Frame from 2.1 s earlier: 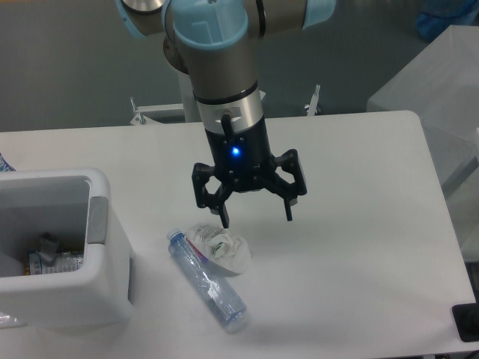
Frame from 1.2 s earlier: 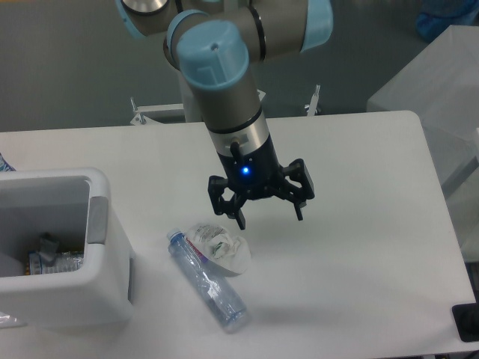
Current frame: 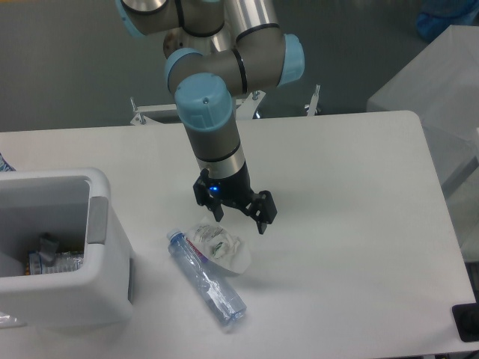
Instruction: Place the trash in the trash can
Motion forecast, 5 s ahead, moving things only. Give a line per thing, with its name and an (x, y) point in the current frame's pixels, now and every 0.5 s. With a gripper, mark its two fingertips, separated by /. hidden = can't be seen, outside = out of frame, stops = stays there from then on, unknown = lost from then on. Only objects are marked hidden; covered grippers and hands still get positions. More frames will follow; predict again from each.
crumpled white plastic wrapper: (219, 248) (219, 248) (219, 248) (219, 248) (219, 246) (219, 244) (215, 231) (211, 212) (190, 211) (103, 199) (80, 232)
gripper: (261, 230)/(221, 219) (253, 231)/(225, 207) (237, 242)/(212, 216) (237, 246)/(211, 220) (235, 254)/(215, 233) (228, 247)/(221, 240) (233, 233)/(225, 227) (224, 213)/(217, 210) (213, 215)/(201, 212) (132, 204)/(114, 198) (55, 201)/(33, 190)

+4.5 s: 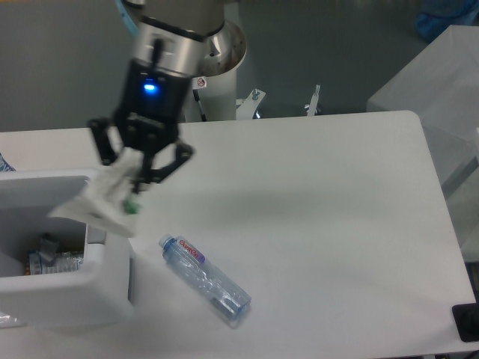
crumpled white plastic wrapper: (103, 199) (80, 232) (62, 258) stops
gripper: (132, 204)/(114, 198) (55, 201)/(33, 190) (38, 204)/(1, 186) (169, 231)/(108, 217) (253, 261)/(207, 274) (271, 280)/(234, 302) (268, 294)/(234, 317) (261, 304)/(228, 327) (256, 302)/(222, 325) (252, 304)/(224, 323) (249, 303)/(224, 320)

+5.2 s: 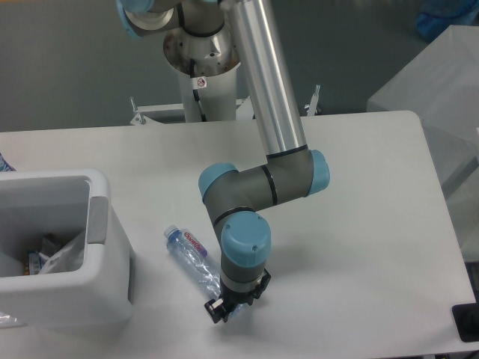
clear plastic water bottle: (205, 272) (205, 270) (205, 268) (223, 267) (234, 245) (209, 223) (124, 213) (51, 220) (50, 226) (68, 231) (73, 239)
gripper: (248, 303)/(225, 319) (247, 302)/(225, 317) (246, 299)/(225, 313) (264, 306)/(240, 321) (294, 273)/(265, 290) (270, 242)/(228, 255) (177, 238)/(124, 245) (64, 253)/(7, 254) (51, 273)/outside (67, 270)/outside (105, 260)/(29, 261)

